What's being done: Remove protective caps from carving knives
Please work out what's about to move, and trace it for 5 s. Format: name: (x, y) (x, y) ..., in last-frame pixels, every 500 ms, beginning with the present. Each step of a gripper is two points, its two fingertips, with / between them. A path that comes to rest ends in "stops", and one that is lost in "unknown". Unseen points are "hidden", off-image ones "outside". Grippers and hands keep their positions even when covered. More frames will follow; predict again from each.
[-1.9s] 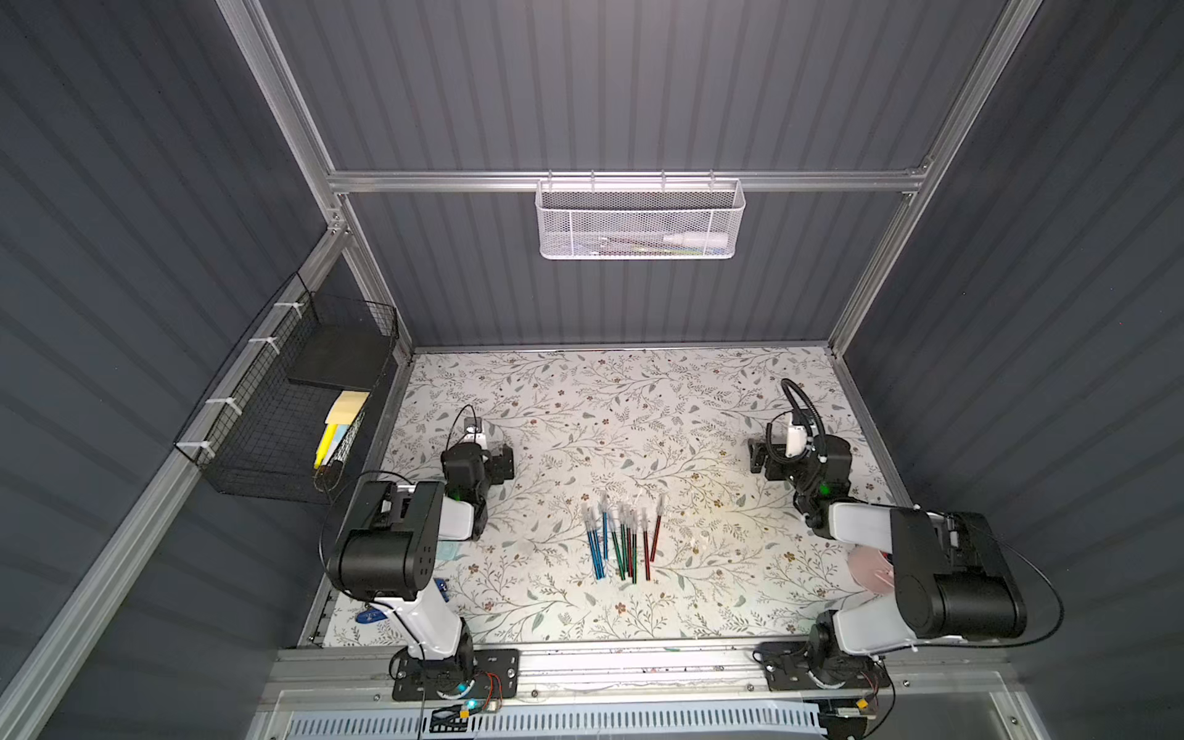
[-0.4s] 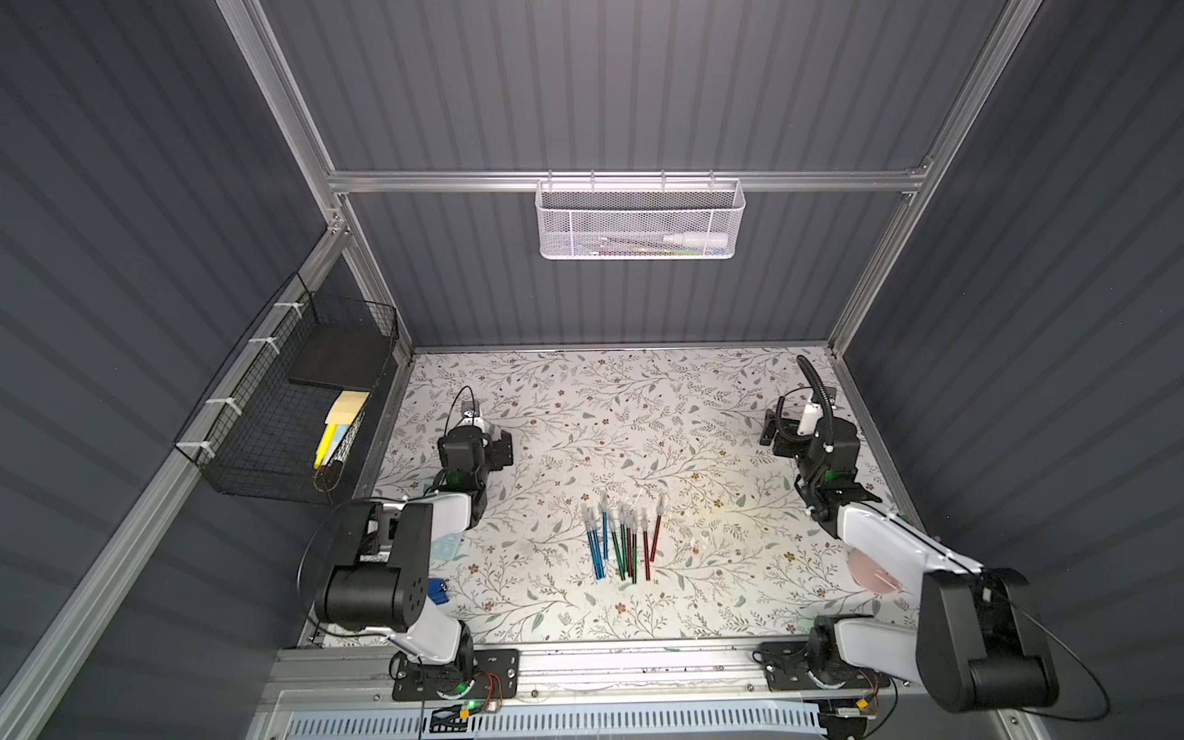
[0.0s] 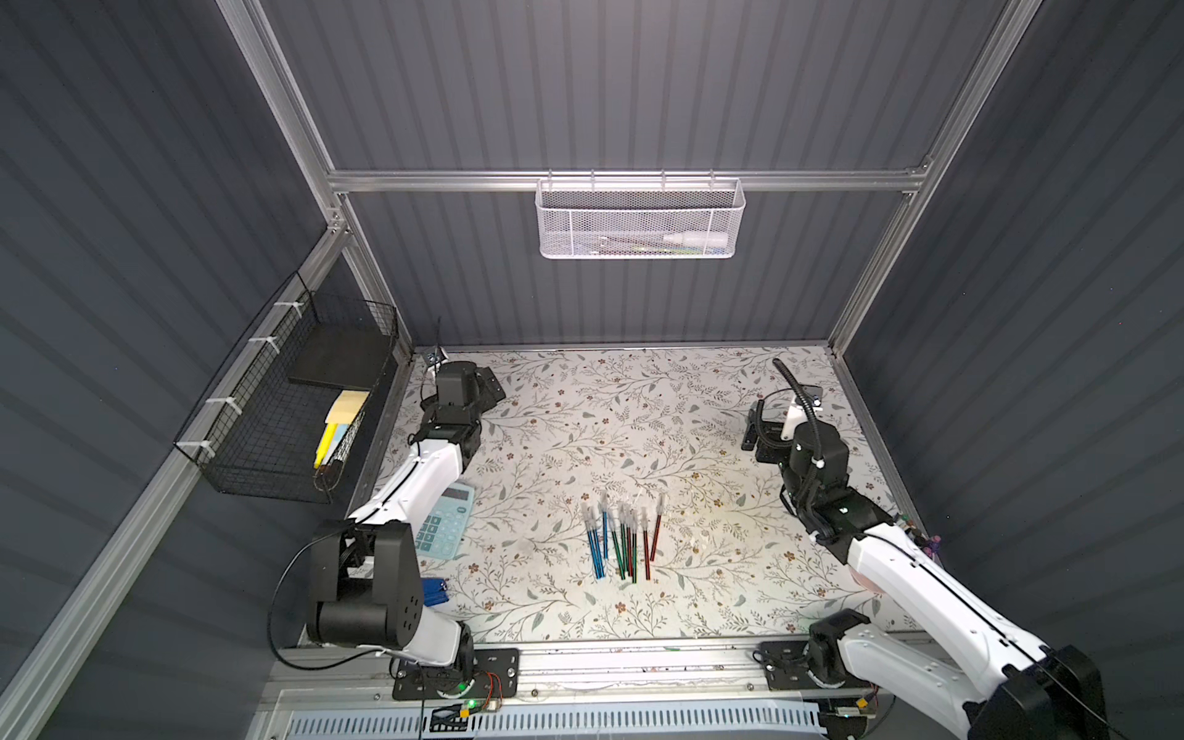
left gripper: (492, 370)/(503, 396) (549, 392)/(559, 422) (545, 427)/(556, 457) (555, 459)/(564, 486) (570, 489)/(576, 513) (585, 520)/(588, 540) (585, 527)/(593, 539) (586, 535)/(597, 537) (588, 539)/(600, 538) stops
right gripper: (753, 411)/(744, 448) (707, 442)/(709, 474) (696, 457)/(703, 488) (695, 464)/(703, 495) (696, 468)/(706, 499) (697, 472)/(709, 503) stops

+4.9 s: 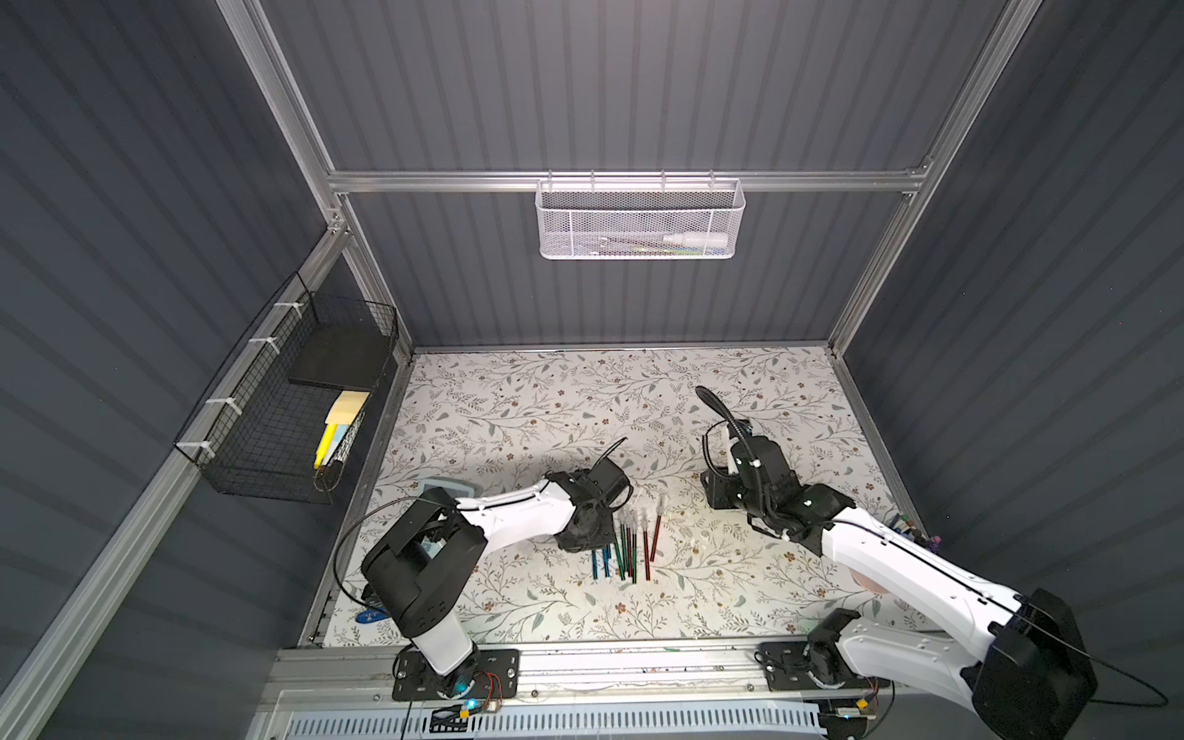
blue carving knife: (594, 551) (592, 551) (583, 546) (609, 529) (616, 521) stops
clear protective cap: hidden hidden hidden hidden hidden (629, 480) (631, 478) (631, 476) (632, 473) (634, 464) (639, 448)
left gripper: (592, 544)/(607, 542) (590, 544)/(598, 544) (581, 540)/(588, 540) (610, 516)/(616, 518) (618, 508)/(623, 510) stops
right gripper: (703, 475)/(712, 507) (703, 475)/(712, 507) (699, 475)/(709, 507) (675, 470)/(690, 496) (651, 467)/(665, 486) (634, 466)/(647, 480) (625, 465)/(638, 478) (623, 466)/(634, 476) (625, 465)/(632, 472) (630, 455)/(634, 461) (637, 442)/(640, 448)

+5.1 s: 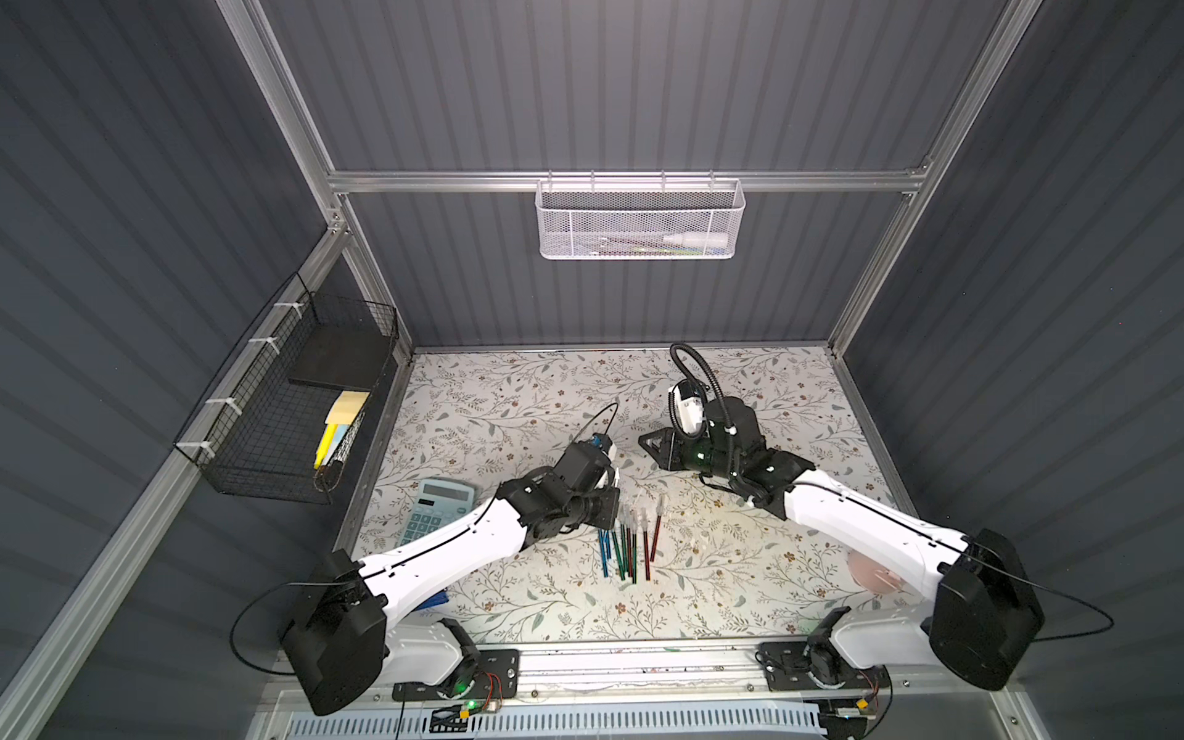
blue carving knife: (616, 512) (564, 501) (553, 490) (552, 486) (552, 487) (553, 489) (553, 490) (553, 490) hidden hidden hidden
left gripper: (614, 499)/(620, 501) (562, 494)/(570, 494) (549, 485)/(557, 485) (548, 479)/(556, 479) (548, 479)/(558, 478) (548, 479)/(560, 478) (559, 488)/(572, 486) (578, 517)/(591, 515) (586, 539)/(599, 537) stops
right gripper: (638, 438)/(642, 444) (683, 444)/(686, 450) (709, 474)/(712, 479) (710, 474)/(714, 480) (709, 471)/(712, 479) (707, 468)/(711, 478) (700, 464)/(704, 476) (686, 462)/(693, 477) (679, 465)/(688, 482) stops

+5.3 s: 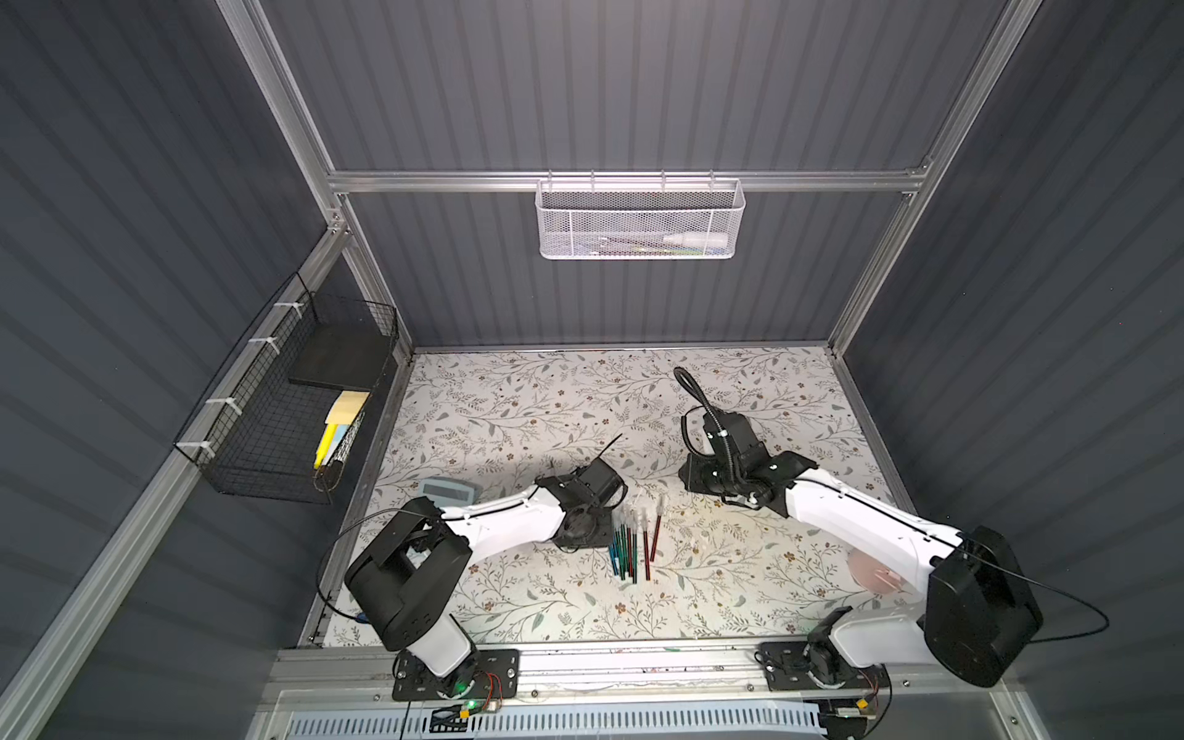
left gripper: (596, 544)/(609, 542) (599, 541)/(614, 540) (603, 540)/(615, 539) (601, 542)/(612, 541) (598, 544)/(610, 542) (594, 545)/(607, 543) (595, 542)/(608, 541) (597, 539)/(612, 539) (594, 544)/(608, 544) (596, 540)/(604, 540) (608, 518)/(614, 519)

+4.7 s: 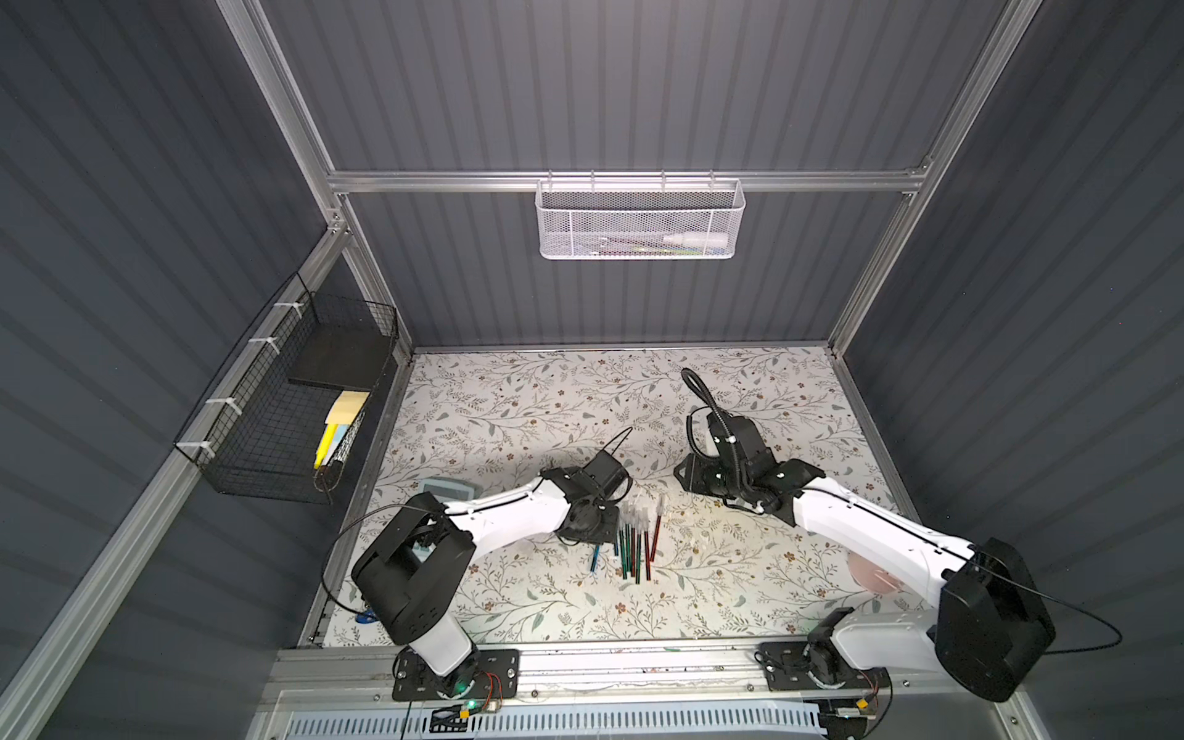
blue carving knife: (598, 542) (616, 514) (621, 508) (622, 508) (622, 508) (622, 509) (622, 508) (622, 512) (614, 510) (598, 504) (582, 498)
clear protective cap: hidden (627, 477) (629, 472) (628, 472) (628, 472) (626, 471) (625, 468) (627, 455) (627, 448) hidden hidden
left gripper: (596, 536)/(603, 536) (618, 501)/(623, 503) (621, 496)/(627, 498) (622, 496)/(627, 498) (622, 497)/(627, 499) (622, 498)/(627, 499) (622, 497)/(627, 499) (622, 501)/(627, 503) (613, 499)/(619, 501) (596, 495)/(603, 496) (578, 491)/(586, 491)
right gripper: (673, 470)/(684, 488) (642, 470)/(653, 483) (627, 470)/(640, 481) (624, 469)/(636, 480) (622, 468)/(632, 478) (622, 466)/(628, 474) (622, 463)/(625, 468) (625, 448)/(629, 453) (639, 447)/(642, 452) (667, 456)/(671, 462) (696, 466)/(699, 471)

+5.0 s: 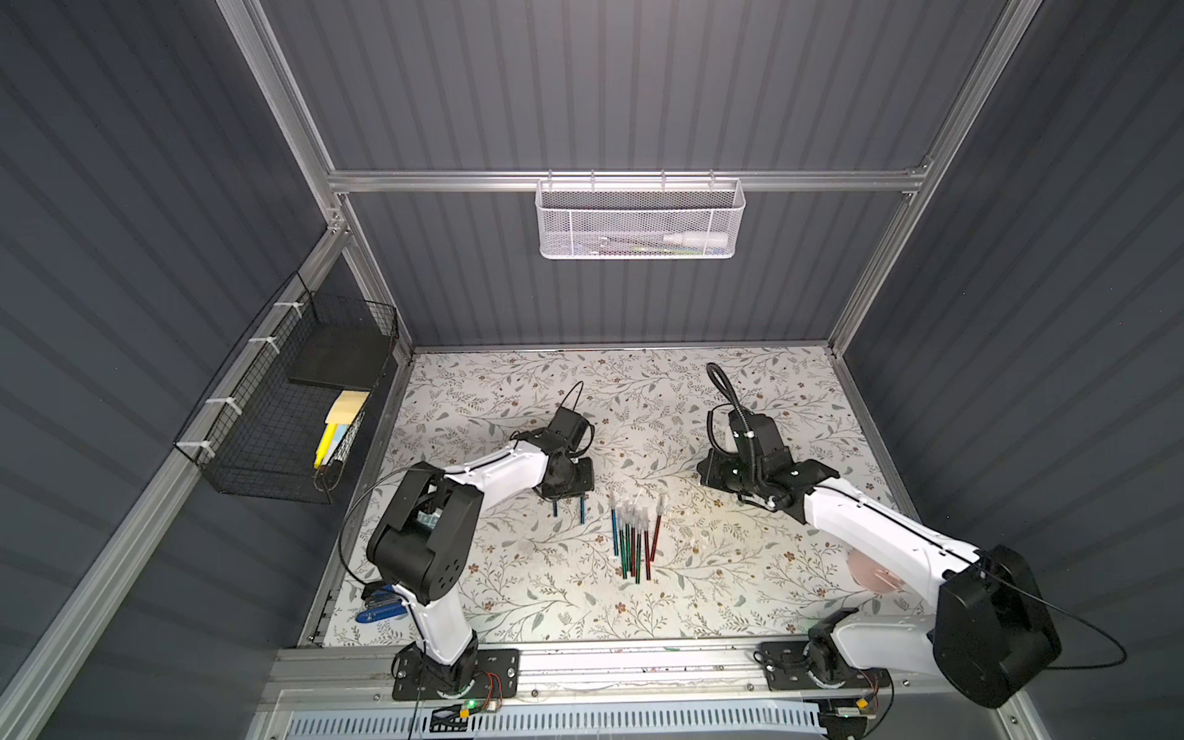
left gripper: (577, 490)/(585, 490) (572, 487)/(579, 487) (570, 487)/(585, 485) (585, 459)/(595, 469) (590, 440)/(597, 464) (589, 437)/(596, 464) stops
right gripper: (697, 466)/(701, 472) (699, 470)/(703, 475) (701, 474)/(705, 479) (710, 493)/(714, 498) (716, 493)/(721, 499) (714, 483)/(719, 489) (715, 475)/(721, 483) (723, 472)/(730, 483) (720, 468)/(729, 481) (717, 465)/(727, 478) (714, 461)/(725, 476)

